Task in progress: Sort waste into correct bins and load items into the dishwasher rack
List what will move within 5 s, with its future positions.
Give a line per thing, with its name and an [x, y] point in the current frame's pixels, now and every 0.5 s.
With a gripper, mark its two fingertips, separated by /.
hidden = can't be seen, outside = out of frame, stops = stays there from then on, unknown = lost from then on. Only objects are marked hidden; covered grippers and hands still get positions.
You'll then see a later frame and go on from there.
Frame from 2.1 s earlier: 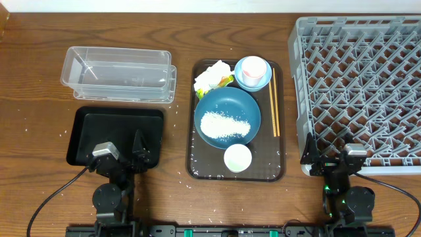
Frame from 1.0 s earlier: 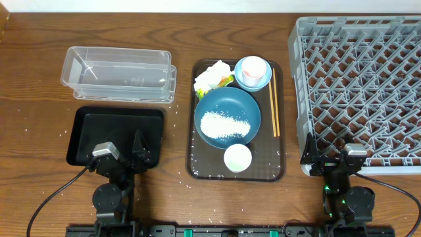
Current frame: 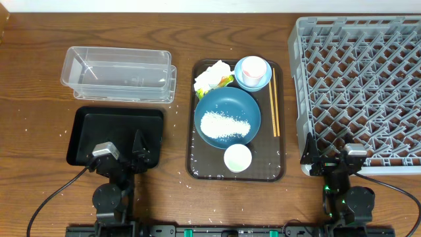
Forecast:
robot's right gripper: [310, 133]/[344, 134] [296, 137]/[321, 134] [325, 130]/[346, 119] [293, 71]/[329, 65] [232, 64]/[264, 49] [225, 77]/[248, 66] [233, 72]/[247, 67] [237, 70]/[250, 67] [237, 71]/[247, 69] [239, 76]/[246, 74] [245, 72]/[245, 72]

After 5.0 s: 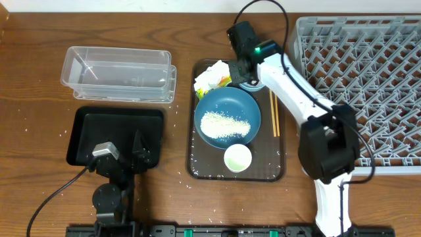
pink cup: hidden hidden [403, 48] [405, 66] [407, 79] [407, 91] [406, 99] stops
robot's right gripper: [245, 72]/[245, 72] [335, 19]/[335, 19] [411, 40]/[411, 40] [418, 65]/[418, 65] outside outside outside [290, 57]/[309, 58] [215, 136]/[246, 122] [218, 158]/[233, 150] [217, 168]/[229, 163]

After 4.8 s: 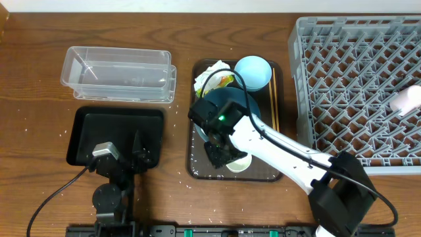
white cup: [237, 158] [236, 159] [233, 152] [297, 78] [377, 22] [369, 41] [385, 52] [384, 64] [384, 68] stops
robot's right gripper: [218, 163]/[232, 157] [223, 170]/[229, 168] [221, 153]/[221, 153] [291, 69]/[291, 69] [378, 17]/[378, 17] [379, 40]/[379, 40] [394, 62]/[394, 62] outside [359, 39]/[373, 46] [239, 75]/[266, 72] [230, 73]/[248, 69]

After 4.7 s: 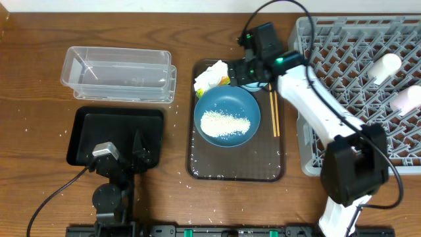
light blue bowl: [253, 74] [253, 74] [253, 74] [253, 72] [318, 55] [379, 38] [410, 25] [408, 32] [406, 43] [414, 59] [416, 65]
robot's right gripper: [228, 73]/[253, 68] [230, 70]/[246, 68] [233, 74]/[244, 72] [239, 71]/[239, 71] [268, 26]/[268, 26] [394, 22]/[394, 22] outside [419, 18]/[419, 18] outside outside outside

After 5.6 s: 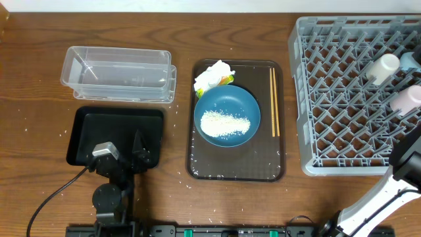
light blue bowl: [416, 63] [416, 64] [414, 66] [411, 69] stops
robot's right gripper: outside outside outside outside outside [348, 35]/[369, 49] [259, 52]/[290, 47] [256, 73]/[267, 73] [258, 87]/[269, 87] stops

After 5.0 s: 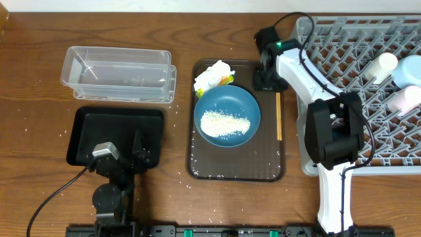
wooden chopstick: [278, 105] [278, 105] [274, 105] [270, 105] [271, 105] [271, 105] [270, 106] [269, 106] [270, 102] [298, 80] [330, 67]
robot's right gripper: [261, 87]/[272, 88] [270, 83]/[282, 84] [268, 87]/[280, 88] [268, 92]/[276, 93] [272, 88]/[275, 89] [271, 84]/[276, 85] [269, 89]/[275, 90] [265, 93]/[271, 93] [269, 95]/[269, 95] [307, 46]/[307, 46] [326, 44]/[326, 44]

